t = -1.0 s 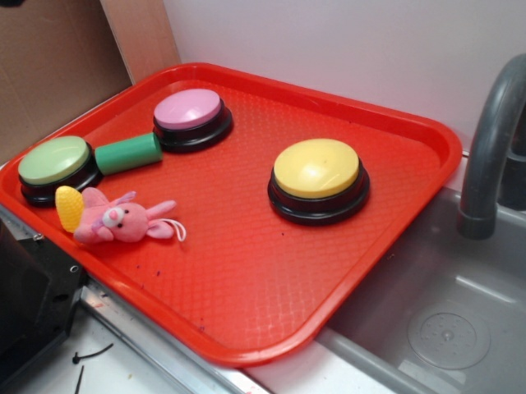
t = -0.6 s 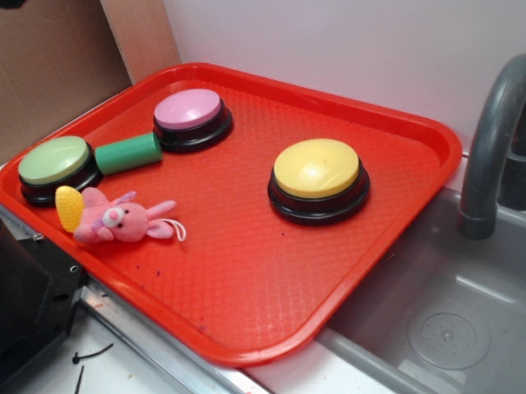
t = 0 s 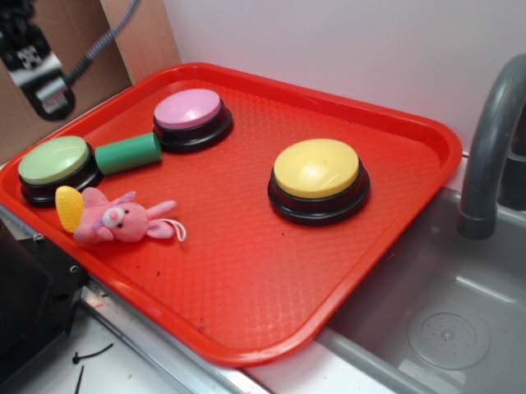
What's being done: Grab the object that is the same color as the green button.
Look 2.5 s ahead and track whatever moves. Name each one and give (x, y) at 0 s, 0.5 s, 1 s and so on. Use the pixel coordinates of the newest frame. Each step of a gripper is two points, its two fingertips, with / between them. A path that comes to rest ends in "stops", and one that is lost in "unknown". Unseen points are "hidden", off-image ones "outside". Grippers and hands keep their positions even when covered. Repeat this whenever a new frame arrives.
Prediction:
green cylinder block: (128, 154) (128, 154) (128, 154) (127, 147) (120, 115) (113, 83)
robot's right gripper: (33, 67)/(63, 100) (100, 107)/(113, 145) (130, 125)/(139, 162) (136, 143)/(146, 176) (139, 142)/(147, 168) (130, 92)/(151, 107)

